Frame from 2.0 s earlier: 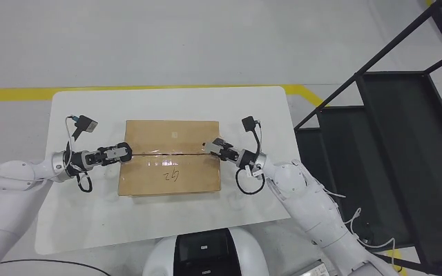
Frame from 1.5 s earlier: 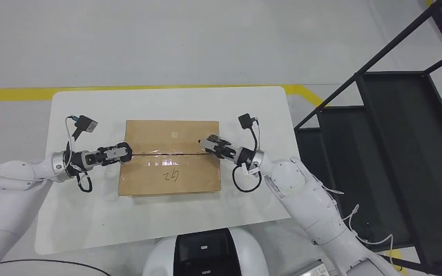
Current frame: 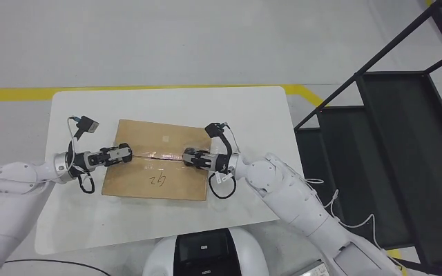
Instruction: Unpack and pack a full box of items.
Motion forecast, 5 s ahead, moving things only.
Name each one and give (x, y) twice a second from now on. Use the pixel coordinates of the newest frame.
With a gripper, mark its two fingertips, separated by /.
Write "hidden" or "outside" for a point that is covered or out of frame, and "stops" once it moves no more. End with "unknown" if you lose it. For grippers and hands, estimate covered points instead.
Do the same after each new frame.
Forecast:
taped cardboard box: (157, 161) (157, 161) (162, 163) (172, 166) (179, 168) (183, 169) (191, 172) stops
robot's left gripper: (132, 151)/(128, 151) (104, 133)/(93, 130) (123, 144)/(130, 140) (137, 146)/(145, 144) (138, 144)/(147, 143) (145, 148)/(154, 147) (151, 146)/(158, 145) (105, 127)/(100, 121) (96, 129)/(90, 123) (92, 132)/(85, 126) (96, 134)/(91, 127)
robot's right gripper: (181, 156)/(181, 156) (172, 160)/(188, 152) (173, 159)/(192, 149) (176, 164)/(195, 153) (173, 175)/(193, 161) (165, 172)/(186, 158) (167, 174)/(188, 160) (155, 177)/(176, 163) (142, 176)/(165, 161) (128, 173)/(154, 159) (129, 159)/(150, 153)

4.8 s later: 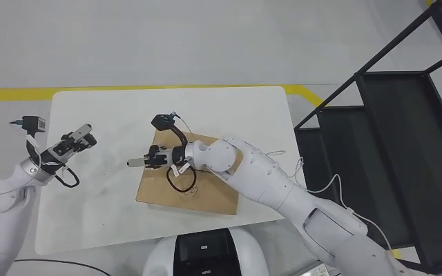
taped cardboard box: (193, 172) (193, 172) (193, 172) (193, 172) (193, 172) (192, 172) (192, 172) (191, 172) (184, 174) stops
robot's right gripper: (128, 164)/(153, 154) (143, 149)/(161, 141) (149, 162)/(170, 141) (148, 167)/(164, 137) (162, 171)/(172, 139) (156, 176)/(166, 146) (160, 151)/(160, 151) (158, 158)/(158, 157) (158, 163)/(158, 163) (151, 178)/(152, 177) (146, 166)/(146, 165)

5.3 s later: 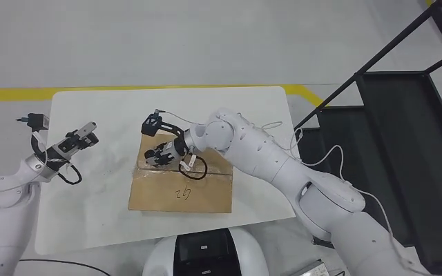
robot's right gripper: (146, 163)/(146, 163) (144, 160)/(144, 160) (134, 175)/(148, 147) (132, 185)/(145, 154) (128, 187)/(143, 153) (128, 178)/(138, 155) (137, 161)/(137, 161) (135, 172)/(140, 154) (134, 169)/(135, 162) (137, 162)/(137, 162) (137, 168)/(138, 164)

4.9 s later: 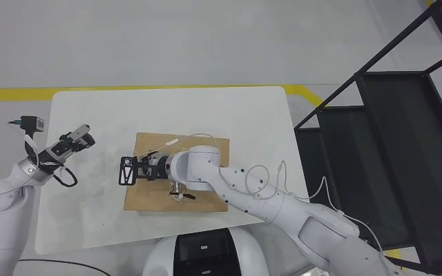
robot's left gripper: (93, 133)/(86, 127) (92, 134)/(86, 128) (91, 133)/(84, 128) (89, 132)/(78, 126) (90, 132)/(79, 127) (89, 133)/(78, 128) (90, 132)/(80, 127) (88, 133)/(78, 127) (80, 134)/(68, 129) (74, 132)/(60, 125) (68, 126)/(50, 116)
robot's right gripper: (137, 167)/(137, 164) (137, 187)/(140, 148) (134, 202)/(141, 154) (136, 205)/(147, 176) (129, 174)/(151, 162) (126, 176)/(150, 166) (141, 165)/(160, 164) (135, 161)/(151, 161) (116, 161)/(142, 161) (119, 150)/(135, 156) (213, 131)/(202, 136)

